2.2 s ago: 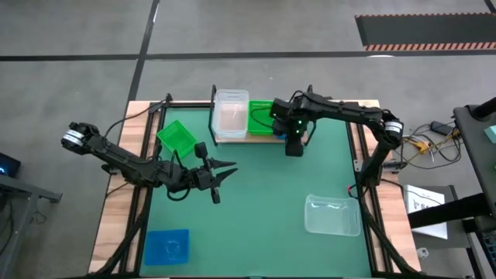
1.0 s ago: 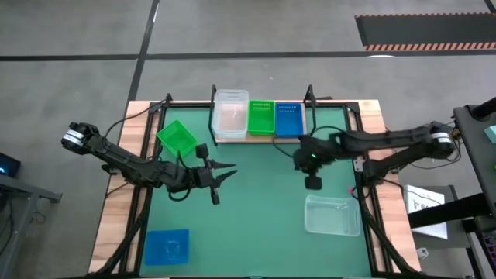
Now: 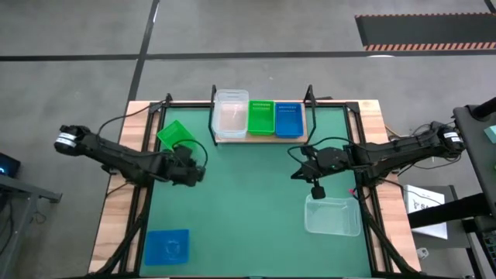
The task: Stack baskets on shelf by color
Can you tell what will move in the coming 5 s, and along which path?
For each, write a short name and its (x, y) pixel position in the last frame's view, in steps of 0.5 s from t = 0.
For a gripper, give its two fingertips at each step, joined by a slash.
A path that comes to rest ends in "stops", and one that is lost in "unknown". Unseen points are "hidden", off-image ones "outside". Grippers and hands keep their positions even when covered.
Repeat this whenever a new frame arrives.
green plastic basket: (177, 139) (177, 139) (177, 139) (181, 145) (234, 176) (238, 176) (240, 176) (240, 176) (242, 178) (250, 180) (261, 167)
robot's left gripper: (193, 159)/(195, 161) (184, 150)/(190, 153) (181, 148)/(188, 153) (192, 160)/(192, 160) (232, 186)/(232, 187) (239, 191)/(240, 194) (239, 177)/(238, 185) (231, 169)/(231, 178) stops
robot's right gripper: (291, 177)/(291, 177) (290, 177)/(290, 177) (290, 177)/(290, 177) (291, 177)/(291, 177) (292, 178)/(292, 178) (291, 180)/(290, 177) (267, 187)/(265, 180) (243, 198)/(242, 191) (240, 198)/(238, 192) (242, 198)/(242, 197) (262, 182)/(262, 181)

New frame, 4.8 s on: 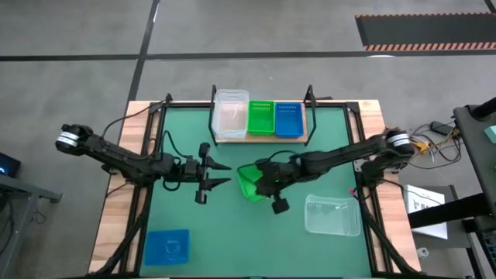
green plastic basket: (254, 181) (265, 147) (266, 115) (264, 115) (263, 116) (263, 117) stops
robot's left gripper: (231, 170)/(231, 178) (231, 170)/(231, 178) (231, 170)/(231, 178) (231, 170)/(231, 178) (231, 170)/(231, 178) (231, 170)/(231, 178) (231, 169)/(231, 178) (231, 169)/(231, 178) (231, 169)/(231, 178) (231, 168)/(231, 176) (235, 197)/(236, 204)
robot's right gripper: (255, 194)/(255, 193) (267, 152)/(267, 152) (261, 125)/(261, 125) (257, 125)/(257, 125) (256, 126)/(257, 125) (259, 126)/(260, 120) (266, 139)/(266, 135) (261, 132)/(261, 132) (268, 131)/(268, 131) (263, 143)/(263, 143) (281, 180)/(281, 180)

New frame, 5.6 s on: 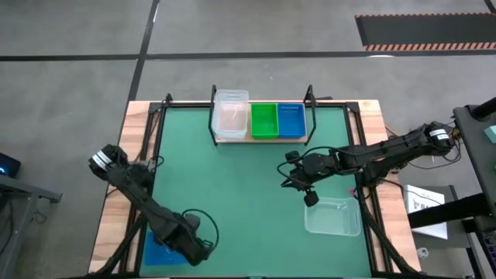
blue plastic basket: (167, 247) (178, 238) (215, 204) (242, 181) (246, 180) (246, 181) (246, 181) (246, 181) (246, 181) (246, 181) (248, 176)
robot's left gripper: (185, 249)/(192, 251) (192, 241)/(197, 243) (228, 218)/(228, 219) (249, 196)/(249, 197) (248, 194)/(249, 199) (249, 188)/(249, 193) (229, 174)/(229, 179) (225, 178)/(225, 183) stops
robot's right gripper: (281, 186)/(281, 186) (281, 186)/(281, 186) (285, 186)/(285, 186) (288, 187)/(288, 187) (280, 187)/(280, 187) (259, 191)/(259, 191) (244, 194)/(244, 194) (243, 197)/(243, 196) (243, 206)/(241, 196) (242, 201)/(241, 199) (242, 197)/(242, 197)

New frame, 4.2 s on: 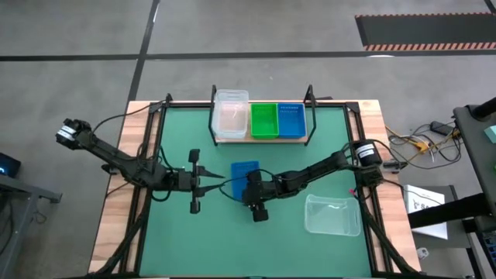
blue plastic basket: (246, 181) (245, 181) (250, 172) (269, 147) (278, 132) (288, 117) (290, 118) stops
robot's right gripper: (243, 205)/(242, 196) (241, 200)/(241, 200) (247, 192)/(247, 192) (265, 169)/(265, 169) (277, 131)/(277, 131) (281, 128)/(281, 128) (285, 127)/(285, 127) (285, 129)/(285, 129) (286, 130)/(286, 124) (286, 125)/(286, 119) (286, 125)/(286, 125)

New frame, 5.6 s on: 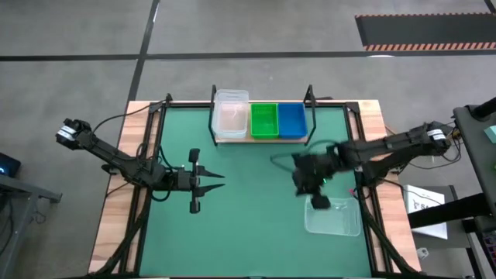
clear plastic container: (332, 215) (332, 215) (333, 216) (325, 213) (286, 193) (267, 183) (267, 183) (263, 185) (250, 190) stops
robot's left gripper: (225, 178)/(225, 183) (225, 178)/(225, 183) (225, 178)/(225, 184) (225, 178)/(226, 184) (226, 179)/(226, 184) (226, 179)/(226, 184) (248, 188)/(248, 193) (245, 197)/(246, 201) (234, 185)/(235, 189) (257, 212)/(259, 216) (260, 204)/(263, 214)
robot's right gripper: (293, 192)/(293, 192) (334, 214)/(334, 214) (320, 226)/(319, 222) (326, 241)/(324, 233) (282, 218)/(282, 217) (284, 187)/(284, 183) (294, 165)/(294, 165) (285, 170)/(285, 170) (286, 194)/(286, 194) (289, 192)/(289, 192) (290, 193)/(290, 193)

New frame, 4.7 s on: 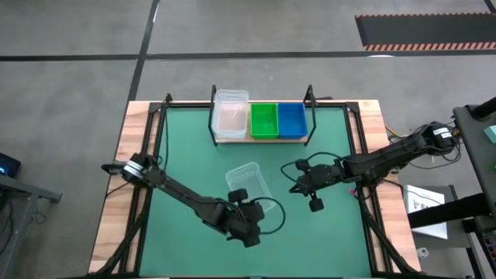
clear plastic container: (250, 190) (250, 189) (250, 184) (252, 164) (242, 133) (233, 103) (233, 105) (231, 105) (230, 107) stops
robot's left gripper: (256, 212)/(258, 218) (260, 205)/(263, 214) (261, 212)/(261, 212) (248, 187)/(248, 187) (238, 130)/(238, 130) (232, 120)/(232, 120) (232, 120)/(232, 120) (231, 120)/(231, 120) (229, 123)/(229, 123) (229, 123)/(229, 124) (232, 124)/(232, 130)

